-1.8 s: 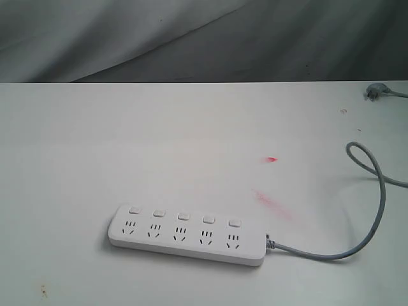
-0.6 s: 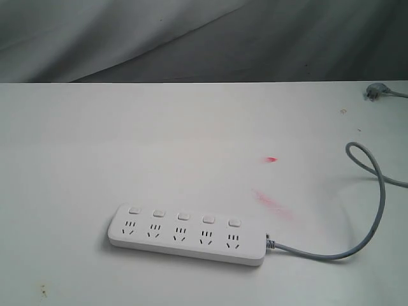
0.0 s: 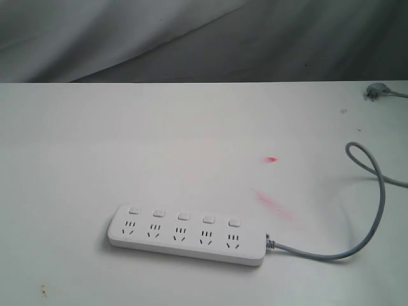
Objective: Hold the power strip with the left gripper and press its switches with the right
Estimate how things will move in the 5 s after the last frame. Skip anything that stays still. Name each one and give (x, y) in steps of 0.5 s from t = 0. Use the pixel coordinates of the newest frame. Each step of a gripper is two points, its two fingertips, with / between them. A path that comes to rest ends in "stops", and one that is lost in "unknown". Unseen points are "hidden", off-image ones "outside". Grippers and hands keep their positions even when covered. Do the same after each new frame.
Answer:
left gripper: outside outside outside (42, 142)/(46, 124) (86, 210)/(107, 169) (102, 231)/(128, 190) (112, 241)/(138, 200) (113, 246)/(139, 207) (117, 244)/(140, 209) (121, 243)/(142, 207) (121, 242)/(143, 207)

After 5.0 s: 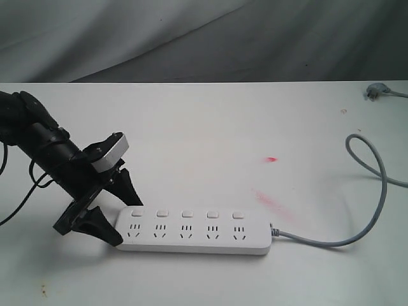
right gripper: outside outside outside outside outside (201, 162)/(196, 157) (171, 181)/(166, 177) (142, 202)/(138, 198) (137, 207)/(134, 203) (137, 208)/(132, 204) (135, 211)/(130, 207)

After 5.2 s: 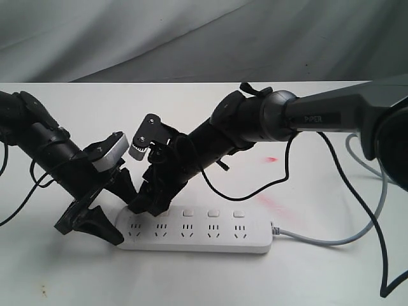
right gripper: (134, 212)/(129, 208) (131, 213)/(126, 209) (133, 213)/(127, 209) (143, 213)/(138, 209) (163, 214)/(157, 209) (160, 213)/(155, 208) (162, 209)/(157, 204) (169, 192)/(164, 188) (191, 203)/(186, 199) (182, 217)/(177, 213) (182, 215)/(177, 210)

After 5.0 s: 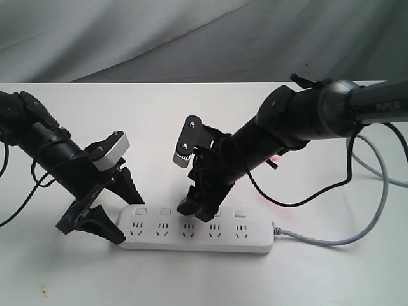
right gripper: (182, 215)/(177, 210) (186, 214)/(180, 209) (187, 214)/(182, 210) (202, 176)/(197, 171) (209, 205)/(204, 201) (211, 209)/(206, 205) (212, 210)/(207, 205) (211, 213)/(206, 209) (208, 214)/(203, 210) (213, 214)/(208, 209) (223, 191)/(218, 186)

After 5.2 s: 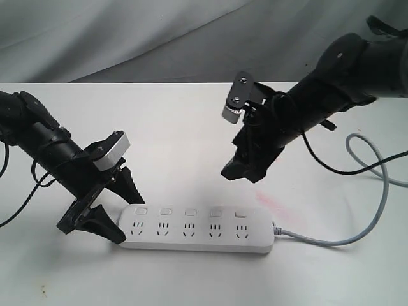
right gripper: (227, 179)/(222, 174) (236, 200)/(231, 195) (237, 210)/(232, 205) outside outside outside outside outside outside outside outside

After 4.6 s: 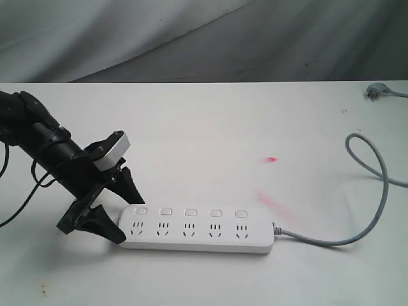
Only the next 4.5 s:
left gripper: (125, 240)/(145, 204) (125, 240)/(145, 204) (125, 240)/(145, 204) (125, 240)/(145, 204) (125, 240)/(145, 204) (125, 240)/(145, 204) (125, 240)/(145, 204) (126, 236)/(143, 196) (128, 145)/(136, 122) outside

